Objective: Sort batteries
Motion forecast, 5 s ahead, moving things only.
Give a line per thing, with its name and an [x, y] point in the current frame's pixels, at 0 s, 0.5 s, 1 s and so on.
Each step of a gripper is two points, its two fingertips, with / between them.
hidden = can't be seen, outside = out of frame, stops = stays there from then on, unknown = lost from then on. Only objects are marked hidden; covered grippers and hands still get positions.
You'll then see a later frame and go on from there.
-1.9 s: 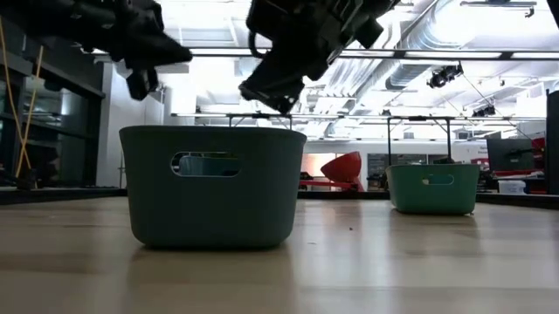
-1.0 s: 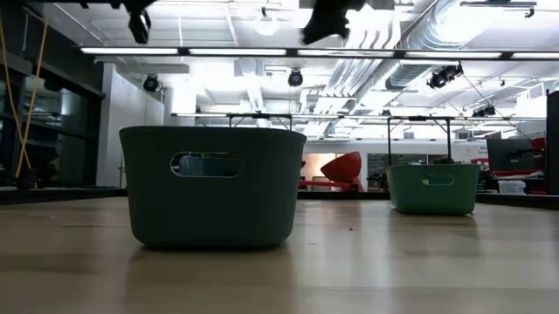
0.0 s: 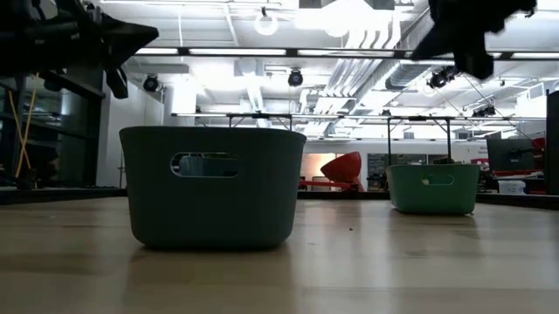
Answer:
dark gray-green plastic bin: [212, 187] [212, 187] [212, 187] [212, 187] [212, 187] [212, 187] [217, 187] [223, 187] [230, 188] stops
robot's right gripper: [411, 56]/[411, 56] [394, 82]/[394, 82] [416, 116]/[416, 116] [405, 53]/[405, 53] [316, 90]/[316, 90] [240, 150]/[240, 150] [233, 194]/[233, 194] [207, 166]/[207, 166] [251, 151]/[251, 151] [341, 146]/[341, 146] [399, 54]/[399, 54]

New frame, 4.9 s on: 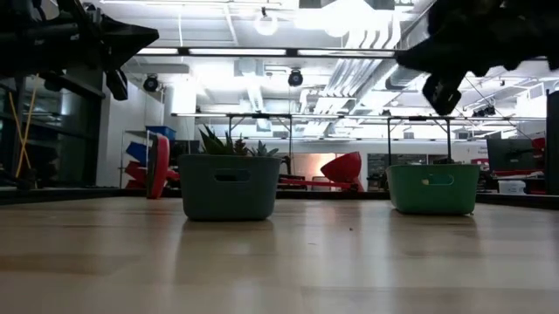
robot's left gripper: [159, 34]/[159, 34] [159, 34]/[159, 34] [159, 34]/[159, 34] [146, 33]/[146, 33] [144, 76]/[144, 76] [144, 76]/[144, 76] [142, 74]/[142, 74] [135, 70]/[135, 70] stops
robot's right gripper: [395, 64]/[395, 64] [412, 74]/[412, 74] [425, 140]/[425, 140] [449, 123]/[449, 123] [454, 56]/[454, 56] [453, 72]/[453, 72] stops

